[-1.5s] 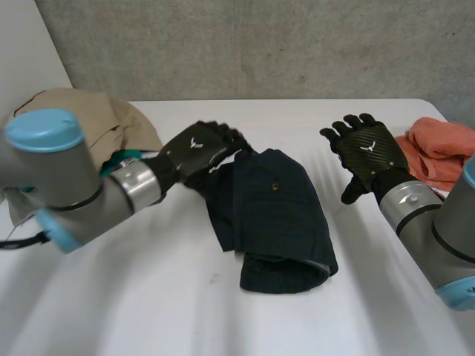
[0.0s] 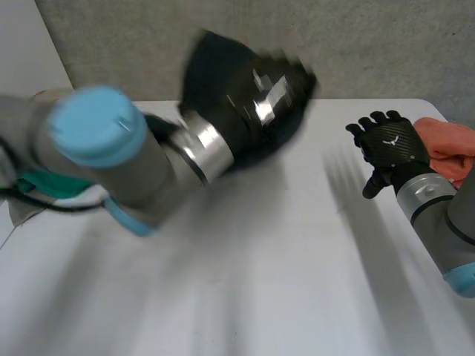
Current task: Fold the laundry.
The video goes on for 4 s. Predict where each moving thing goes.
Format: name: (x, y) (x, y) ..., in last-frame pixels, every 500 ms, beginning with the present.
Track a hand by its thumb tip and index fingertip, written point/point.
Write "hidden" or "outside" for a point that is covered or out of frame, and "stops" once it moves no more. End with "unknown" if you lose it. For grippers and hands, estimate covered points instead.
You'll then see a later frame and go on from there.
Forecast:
dark navy shorts: (235, 108) (251, 211) (280, 227) (312, 222) (332, 219) (332, 219) (321, 203) (295, 164) (268, 125)
left robot hand: (289, 122)/(312, 87) (233, 154)/(262, 82) (202, 168)/(232, 96) (177, 177)/(207, 114) (171, 201)/(204, 146) (191, 232)/(225, 188) (193, 204)/(218, 172) (170, 125)/(189, 99) (147, 47)/(159, 26)
right robot hand: (366, 196)/(347, 128) (365, 224)/(340, 155) (386, 202)/(366, 148) (413, 169)/(401, 133) (418, 181)/(405, 153) (395, 260)/(374, 226) (381, 265)/(364, 232) (367, 164)/(356, 135) (353, 63)/(348, 37)

